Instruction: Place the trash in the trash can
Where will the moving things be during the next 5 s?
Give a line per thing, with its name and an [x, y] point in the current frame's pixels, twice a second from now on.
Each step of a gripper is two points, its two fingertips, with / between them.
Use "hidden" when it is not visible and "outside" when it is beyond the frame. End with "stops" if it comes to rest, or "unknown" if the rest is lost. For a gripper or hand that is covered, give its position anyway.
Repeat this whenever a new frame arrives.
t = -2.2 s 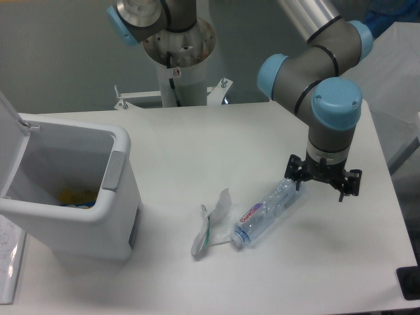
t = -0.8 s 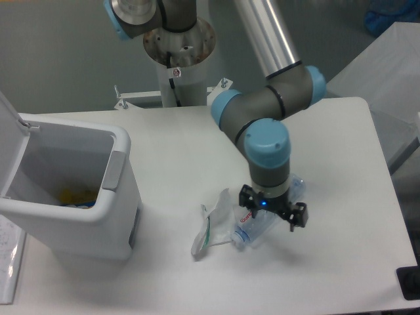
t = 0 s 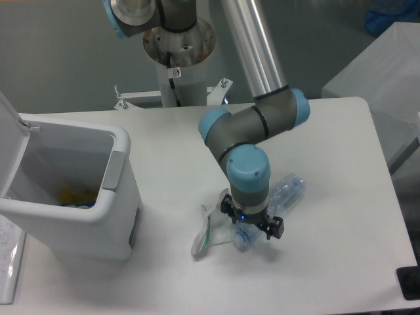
clear plastic bottle: [269, 213] [270, 213] [273, 213] [277, 229] [245, 254] [185, 213] [97, 169] [51, 169] [46, 171] [56, 175] [56, 178]
gripper: [268, 234]/[236, 219] [269, 245]/[239, 230] [264, 242]/[245, 232] [276, 262]/[253, 255] [243, 282]/[215, 271] [185, 241]/[152, 220] [103, 194]/[68, 165] [44, 196]/[11, 164] [26, 198]/outside [42, 194]/[4, 151] [128, 211]/[84, 171]

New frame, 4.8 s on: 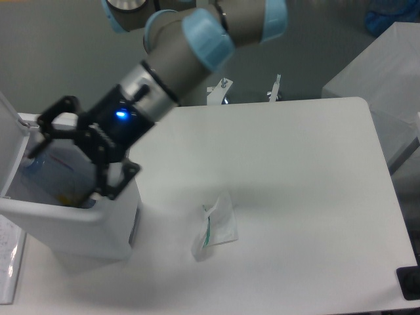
white plastic wrapper with green stripe: [215, 224] [215, 224] [215, 224] [215, 224] [215, 225] [215, 231] [216, 239] [203, 251] [171, 238] [125, 214] [79, 194]
gripper: [60, 199]/[19, 154] [194, 227]/[150, 193] [263, 243]/[222, 227] [239, 240]/[203, 228] [230, 241]/[196, 230] [209, 232]/[209, 232] [214, 237]/[214, 237] [202, 254]/[202, 254] [176, 237]/[176, 237] [103, 188]/[103, 188] [49, 160]/[41, 155]

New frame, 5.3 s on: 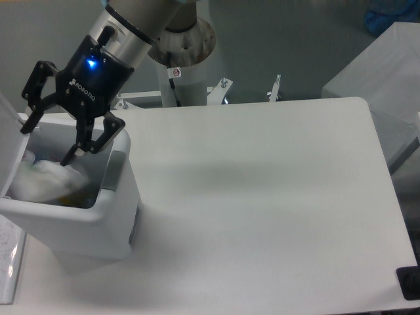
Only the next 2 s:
white plastic wrapper with green stripe: [49, 181] [87, 196] stops
gripper: [70, 162]/[24, 125] [127, 180]/[79, 148] [245, 214]/[200, 196] [319, 211]/[277, 200] [352, 192]/[310, 183]

